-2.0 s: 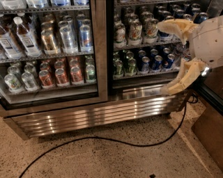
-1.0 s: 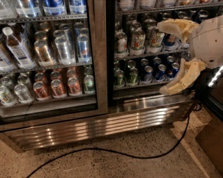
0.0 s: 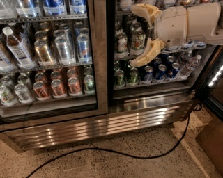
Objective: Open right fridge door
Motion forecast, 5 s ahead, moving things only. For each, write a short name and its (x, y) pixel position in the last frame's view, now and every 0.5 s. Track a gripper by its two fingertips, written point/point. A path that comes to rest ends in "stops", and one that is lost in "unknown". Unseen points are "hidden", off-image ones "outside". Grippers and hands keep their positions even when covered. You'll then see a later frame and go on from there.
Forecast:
robot gripper: (132, 8)/(131, 64) (117, 3)/(120, 56) (105, 1)/(111, 50) (100, 1)/(107, 49) (98, 1)/(106, 48) (94, 2)/(97, 40) (92, 4)/(92, 28) (92, 4)/(93, 24) (92, 5)/(93, 21) (91, 5)/(93, 19) (91, 5)/(93, 18)

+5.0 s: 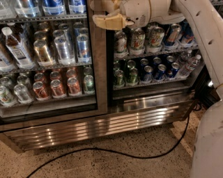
robot gripper: (91, 5)/(93, 18) (90, 5)/(94, 18) (89, 6)/(93, 17) (88, 6)/(92, 17) (88, 6)/(92, 17) (88, 7)/(92, 23) (88, 8)/(88, 13) (87, 10)/(87, 14) (86, 11)/(87, 16) stops

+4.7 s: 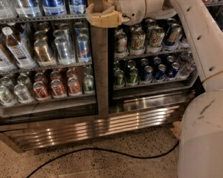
robot gripper: (86, 11)/(87, 16) (86, 13)/(87, 18) (86, 14)/(87, 19) (86, 15)/(87, 20) (85, 16)/(86, 21) (86, 16)/(86, 21) (85, 16)/(86, 22) (84, 18)/(87, 29) (84, 18)/(87, 30) (84, 18)/(86, 24) (85, 18)/(86, 24)

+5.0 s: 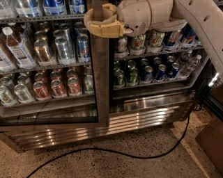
steel-framed glass fridge door: (54, 65) (54, 65) (54, 66) (54, 66) (54, 67) (55, 68) (55, 69) (55, 70) (54, 71) (54, 73) (53, 74)
robot gripper: (85, 18)/(86, 24) (83, 19)/(90, 40) (93, 11)/(110, 55) (117, 3)/(141, 67) (142, 12)/(159, 60) (150, 26)/(156, 45) (145, 27)/(150, 46) (144, 18)/(155, 57) (140, 15)/(155, 69) (121, 20)/(140, 78) (93, 21)/(109, 79)

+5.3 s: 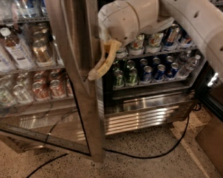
steel-framed glass fridge door: (52, 75) (53, 75) (53, 75) (53, 75) (51, 79) (48, 85) (46, 90) (44, 92) (43, 93) (42, 93) (41, 94)
robot gripper: (78, 20)/(89, 77) (79, 21)/(87, 74) (79, 21)/(87, 74) (78, 19)/(91, 75) (69, 15)/(101, 81) (62, 18)/(91, 78) (59, 33)/(77, 68) (77, 54)/(82, 68) (74, 57)/(81, 76) (62, 50)/(77, 88) (49, 43)/(74, 100)

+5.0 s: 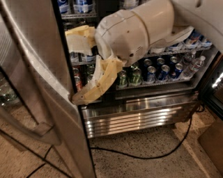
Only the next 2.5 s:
steel-framed glass fridge door: (41, 94) (26, 123) (15, 156) (10, 149) (4, 141) (1, 136)
robot gripper: (49, 43)/(74, 100) (6, 42)/(45, 118) (0, 44)/(34, 114) (1, 42)/(46, 117) (2, 39)/(58, 121) (3, 38)/(67, 123)

